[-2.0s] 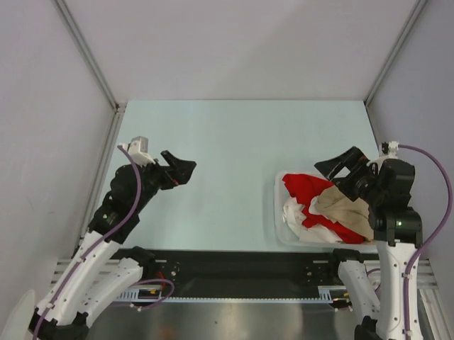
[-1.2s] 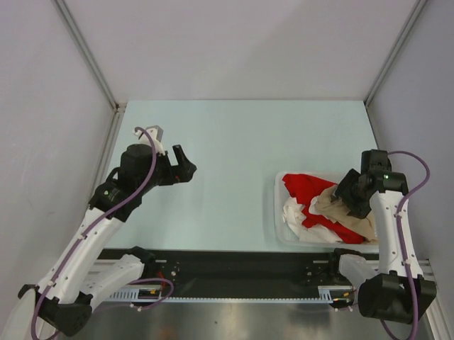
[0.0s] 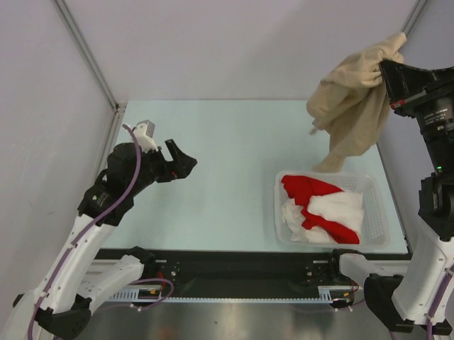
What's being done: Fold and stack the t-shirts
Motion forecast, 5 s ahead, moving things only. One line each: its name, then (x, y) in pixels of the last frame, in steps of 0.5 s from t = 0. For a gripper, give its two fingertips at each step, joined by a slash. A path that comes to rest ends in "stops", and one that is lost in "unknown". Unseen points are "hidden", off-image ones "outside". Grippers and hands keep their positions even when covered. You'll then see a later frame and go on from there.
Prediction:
tan t-shirt: (355, 103) (240, 136) (225, 179) (225, 180) (225, 180) (222, 175) (217, 165) (205, 172) (199, 180) (191, 170) (190, 199)
robot's left gripper: (174, 163)/(195, 160) (148, 174)/(169, 169) (162, 183)/(184, 176) (199, 182)/(216, 179) (210, 175)/(220, 172) (212, 175)/(212, 175) (165, 146)/(165, 146) (121, 156)/(121, 156) (97, 144)/(97, 144) (100, 134)/(100, 134) (103, 159)/(103, 159)
robot's right gripper: (384, 58)/(384, 58) (236, 73)/(236, 73) (227, 147)/(244, 152) (242, 172)/(254, 173) (241, 173)/(256, 174) (250, 175)/(251, 175) (254, 144)/(254, 144) (250, 148)/(250, 148) (248, 146)/(248, 146) (243, 150)/(243, 150) (227, 167)/(228, 167)

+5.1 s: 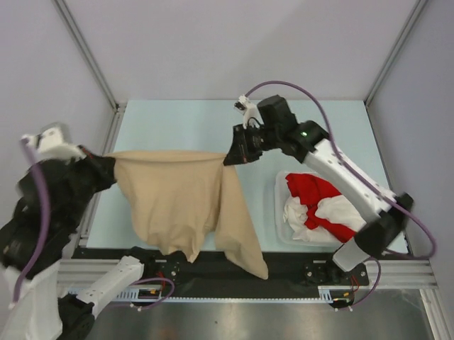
tan t-shirt: (190, 203) (206, 209) (206, 209) (199, 205) (191, 200) (181, 198) (178, 197) (179, 194) (179, 191) (179, 191) (187, 190)
robot's left gripper: (113, 156)/(113, 156) (136, 173)/(159, 164) (165, 231)/(185, 222) (173, 243)/(185, 236) (170, 193)/(170, 193) (118, 156)/(118, 156) (150, 121)/(152, 120) (163, 148)/(184, 142) (173, 204)/(189, 198) (186, 207)/(201, 201) (191, 204)/(209, 199)
robot's right gripper: (226, 162)/(226, 162) (229, 179)/(243, 173) (245, 252)/(257, 241) (245, 252)/(255, 243) (245, 228)/(245, 228) (256, 180)/(256, 180) (238, 146)/(247, 148) (244, 182)/(254, 181) (233, 203)/(243, 200) (239, 189)/(239, 189) (254, 188)/(254, 188)

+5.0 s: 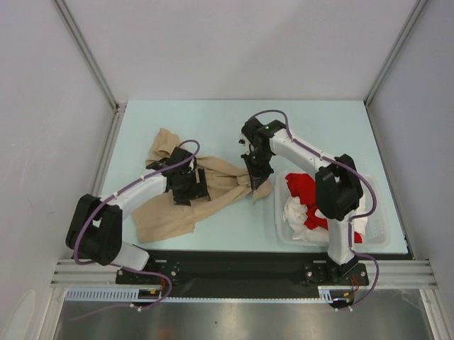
tan t-shirt: (187, 190) (191, 188) (190, 187) (189, 187) (194, 180) (199, 172) (199, 172) (199, 172) (199, 172) (198, 172) (195, 171)
robot's left gripper: (191, 204)/(209, 199) (187, 198)/(203, 194) (147, 176)/(162, 168) (142, 188)/(156, 179) (144, 186)/(158, 178) (163, 190)/(178, 184) (183, 194)/(189, 190) (181, 192)/(188, 187) (178, 194)/(186, 189) (180, 191)/(180, 191) (124, 161)/(124, 161)
robot's right gripper: (254, 188)/(254, 188) (251, 161)/(260, 161) (204, 217)/(213, 215) (198, 225)/(204, 224) (187, 199)/(187, 199) (209, 144)/(214, 149) (245, 171)/(252, 173) (253, 171)/(260, 173) (253, 173)/(260, 175) (253, 177)/(261, 178) (241, 184)/(254, 183)

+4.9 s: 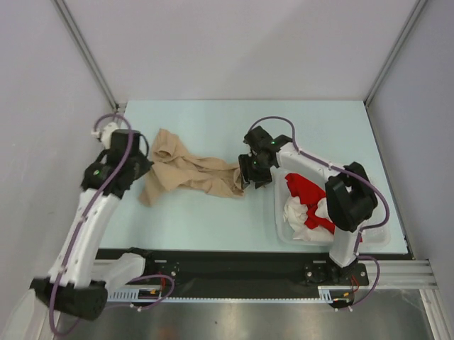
tan t-shirt: (196, 171) (192, 171) (175, 190) (177, 189) (180, 190) (184, 191) (188, 192) (193, 191) (193, 191) (193, 190) (186, 177)
robot's left gripper: (145, 164)/(145, 164) (98, 164)/(98, 164) (100, 177)/(100, 177) (117, 186)/(117, 186) (116, 185)/(116, 185) (119, 183)/(119, 183) (127, 184)/(127, 184) (133, 182)/(133, 182) (133, 182)/(133, 182) (132, 181)/(132, 181) (91, 142)/(91, 142)
robot's right gripper: (244, 187)/(256, 186) (221, 193)/(230, 192) (235, 179)/(247, 180) (241, 172)/(241, 172) (234, 171)/(234, 171) (251, 151)/(255, 151) (243, 186)/(246, 185) (242, 200)/(249, 200) (241, 203)/(246, 203) (242, 202)/(242, 202) (253, 138)/(253, 138)

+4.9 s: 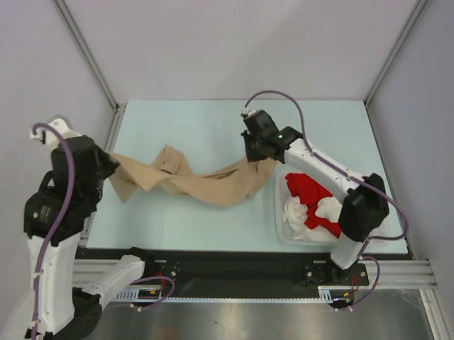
tan t-shirt: (194, 178) (131, 167) (138, 202) (124, 196) (113, 216) (155, 202) (176, 155) (167, 119) (166, 114) (176, 141) (185, 168)
robot's left gripper: (105, 153)/(105, 153) outside outside outside outside (106, 60)/(106, 60) (166, 81)/(166, 81) (138, 35)/(138, 35) outside (99, 35)/(99, 35) (165, 101)/(165, 101)
robot's right gripper: (250, 157)/(250, 157) (260, 102)/(260, 102) (295, 99)/(295, 99) (264, 117)/(264, 117) (284, 138)/(284, 138) (265, 120)/(265, 120) (265, 119)/(265, 119) (266, 94)/(266, 94) (291, 113)/(291, 113) (263, 113)/(263, 113) (266, 124)/(266, 124)

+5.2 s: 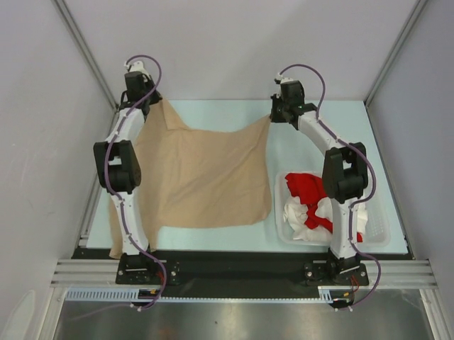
tan t-shirt: (189, 177) (194, 170) (196, 166) (196, 164) (195, 169) (193, 174) (192, 179) stops
robot's left gripper: (159, 93)/(159, 93) (157, 81)/(157, 81) (146, 93)/(146, 93) (146, 79)/(146, 79) (151, 100)/(151, 100) (125, 106)/(125, 106) (125, 131)/(125, 131) (128, 145)/(128, 145) (129, 154)/(129, 154) (122, 160)/(133, 146) (129, 133)/(137, 126)
robot's right gripper: (272, 118)/(272, 118) (282, 123)/(282, 123) (284, 120)/(284, 120) (284, 121)/(284, 121) (286, 132)/(286, 132) (283, 130)/(283, 130) (280, 152)/(280, 152) (280, 152)/(280, 152) (279, 154)/(279, 154) (274, 147)/(285, 150) (278, 137)/(286, 141)

